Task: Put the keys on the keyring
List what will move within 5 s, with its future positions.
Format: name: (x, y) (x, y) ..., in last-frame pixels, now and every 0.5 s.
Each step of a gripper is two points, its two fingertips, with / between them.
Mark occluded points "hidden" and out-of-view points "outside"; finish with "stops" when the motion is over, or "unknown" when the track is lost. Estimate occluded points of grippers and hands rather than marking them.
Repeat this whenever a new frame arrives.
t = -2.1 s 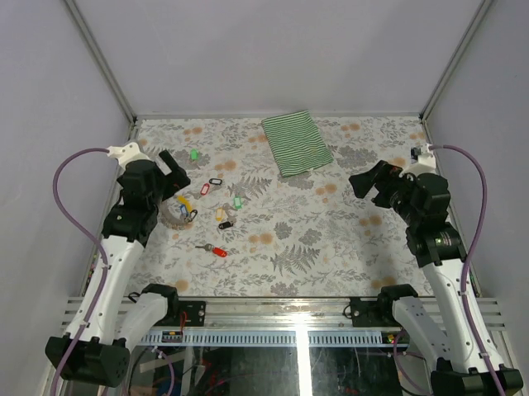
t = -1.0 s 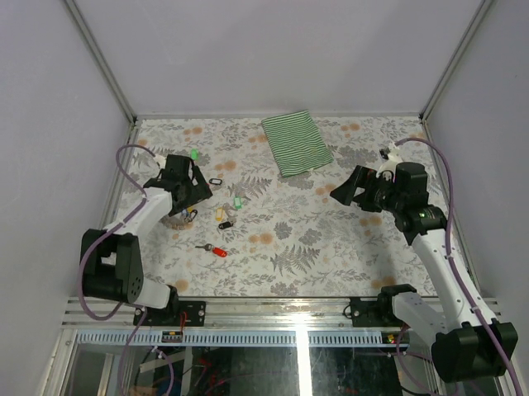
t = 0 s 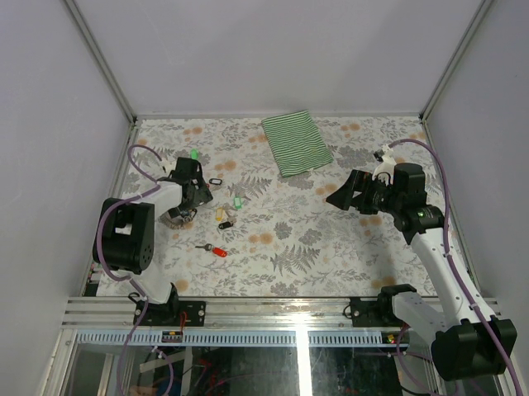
large keyring with tagged keys: (177, 213) (205, 220) (233, 228) (253, 234) (251, 238) (251, 238) (251, 238) (261, 236) (273, 235) stops
key with black tag: (226, 224) hidden hidden hidden (274, 217) hidden hidden hidden hidden (275, 215) (275, 215)
key with yellow tag: (219, 214) hidden hidden hidden hidden hidden (240, 204) hidden hidden hidden hidden
robot's left gripper: (180, 212)/(203, 199) (191, 214)/(215, 203) (230, 230)/(256, 223) (262, 234)/(289, 232) (243, 224)/(271, 221) (235, 218)/(262, 218) (247, 235)/(273, 243) (261, 242)/(285, 253) (289, 229)/(314, 240) (259, 206)/(285, 211) (247, 205)/(271, 207)
robot's right gripper: (328, 199)/(347, 202) (327, 200)/(346, 202) (327, 200)/(346, 203) (327, 201)/(346, 204) (329, 201)/(349, 204) (328, 202)/(348, 209) (321, 209)/(340, 213) (321, 210)/(340, 213) (326, 214)/(346, 217) (325, 221)/(345, 225) (303, 234)/(319, 235)

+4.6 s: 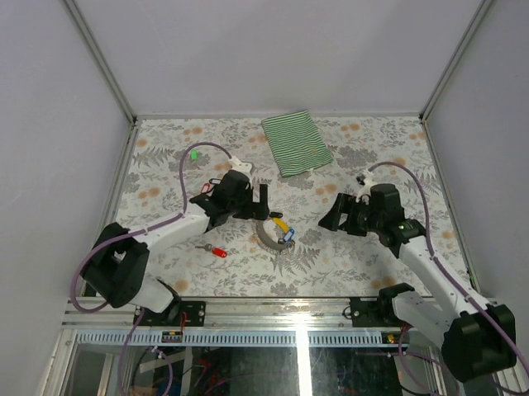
robot's left gripper: (244, 209)/(269, 211) (248, 206)/(271, 208) (253, 210)/(271, 212) (256, 212)/(265, 214) (256, 219)/(261, 220) (249, 236)/(262, 239) (259, 226)/(275, 230) (250, 221)/(270, 224) (245, 226)/(262, 228) (237, 233)/(254, 234) (251, 246)/(267, 249)
robot's right gripper: (320, 224)/(338, 227) (301, 236)/(317, 236) (302, 234)/(319, 234) (304, 234)/(321, 234) (304, 235)/(322, 234) (306, 239)/(324, 237) (302, 252)/(315, 254) (290, 255)/(303, 258) (285, 249)/(297, 253) (282, 238)/(294, 242) (288, 221)/(300, 224)

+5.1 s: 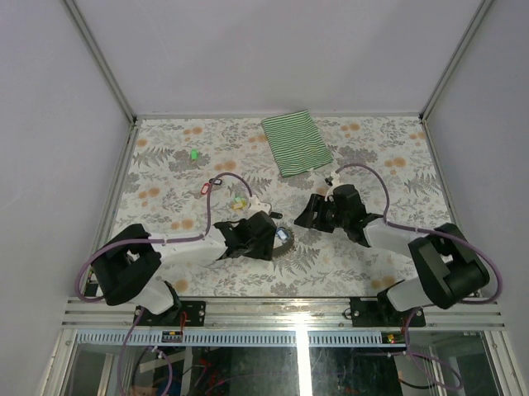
large keyring with tagged keys: (275, 241) (275, 243) (275, 243) (275, 243) (276, 243) (281, 239) (296, 228) (301, 220) (297, 206) (299, 208) (301, 212)
robot's left gripper: (255, 251)/(271, 254) (263, 241)/(280, 245) (269, 242)/(284, 247) (268, 241)/(283, 246) (267, 241)/(283, 246) (261, 229)/(283, 236) (258, 214)/(281, 223) (271, 200)/(288, 216) (285, 197)/(300, 214) (293, 197)/(303, 210) (299, 203)/(301, 206)
robot's right gripper: (295, 222)/(308, 225) (309, 237)/(320, 238) (302, 245)/(309, 246) (298, 249)/(303, 249) (297, 247)/(300, 247) (297, 234)/(297, 234) (300, 217)/(300, 217) (301, 207)/(301, 207) (302, 196)/(302, 196) stops

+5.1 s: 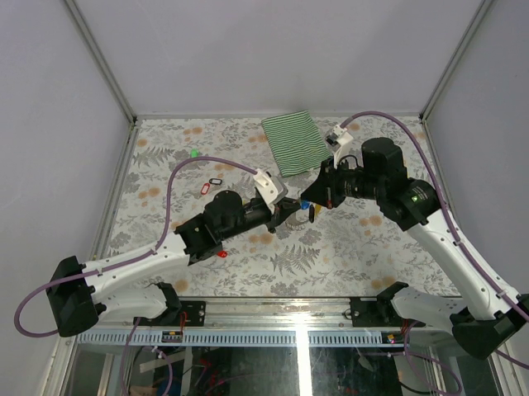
robot's right gripper: (302, 196)/(302, 196) (303, 196)/(307, 192) (321, 188)/(330, 182) (315, 196)/(330, 185) (309, 195)/(324, 184) (305, 193)/(320, 182) (304, 192)/(319, 181) (298, 195)/(313, 182) (300, 195)/(316, 180) (322, 193)/(337, 176) (313, 216)/(318, 198)

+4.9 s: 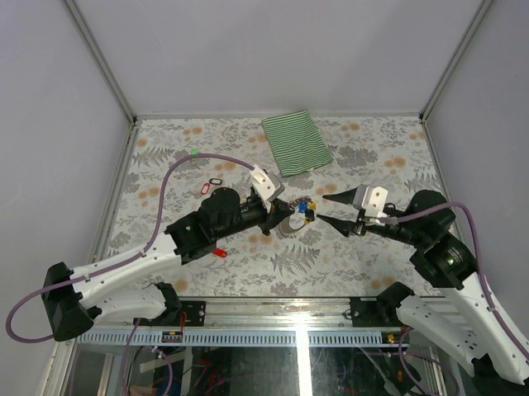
large keyring with tagged keys: (297, 215) (293, 219) (292, 219) (292, 220) (292, 221) (292, 222) (290, 224) (287, 226) (290, 220) stops
robot's left gripper: (294, 208)/(294, 209) (291, 213)/(292, 214) (291, 213)/(292, 213) (292, 213)/(292, 214) (292, 213)/(292, 214) (291, 214)/(292, 214) (290, 212)/(291, 213) (287, 202)/(290, 207) (280, 199)/(286, 207) (261, 196)/(275, 199) (246, 200)/(262, 200)
robot's right gripper: (316, 214)/(321, 197) (299, 219)/(301, 204) (298, 213)/(298, 200) (294, 212)/(294, 202) (293, 208)/(293, 204) (293, 206)/(293, 206) (292, 205)/(292, 205) (290, 204)/(290, 204) (297, 202)/(297, 202) (306, 216)/(316, 210) (297, 213)/(308, 210)

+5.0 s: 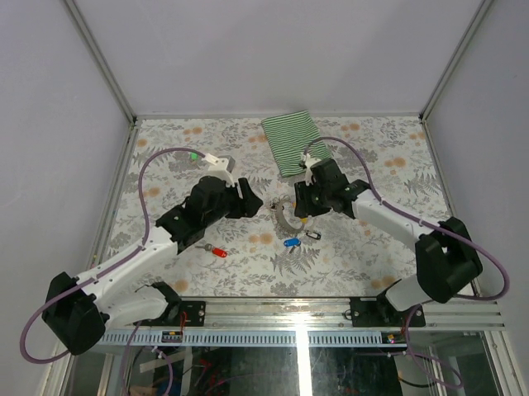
large keyring with tagged keys: (290, 217) (290, 217) (290, 217) (290, 217) (290, 217) (290, 217) (288, 216) (287, 206) (287, 194) (291, 179) (295, 172)
robot's left gripper: (245, 201)/(261, 201) (245, 204)/(259, 204) (247, 209)/(261, 210) (236, 203)/(250, 202) (228, 202)/(243, 201) (227, 202)/(242, 201) (227, 202)/(242, 201) (234, 199)/(248, 200) (252, 195)/(267, 201) (271, 190)/(284, 205) (282, 193)/(290, 214)
robot's right gripper: (296, 214)/(307, 211) (291, 209)/(302, 207) (286, 222)/(299, 218) (276, 231)/(287, 223) (276, 231)/(284, 223) (277, 231)/(284, 224) (280, 225)/(280, 225) (288, 215)/(288, 215) (294, 198)/(294, 198) (305, 179)/(305, 179) (306, 174)/(306, 174)

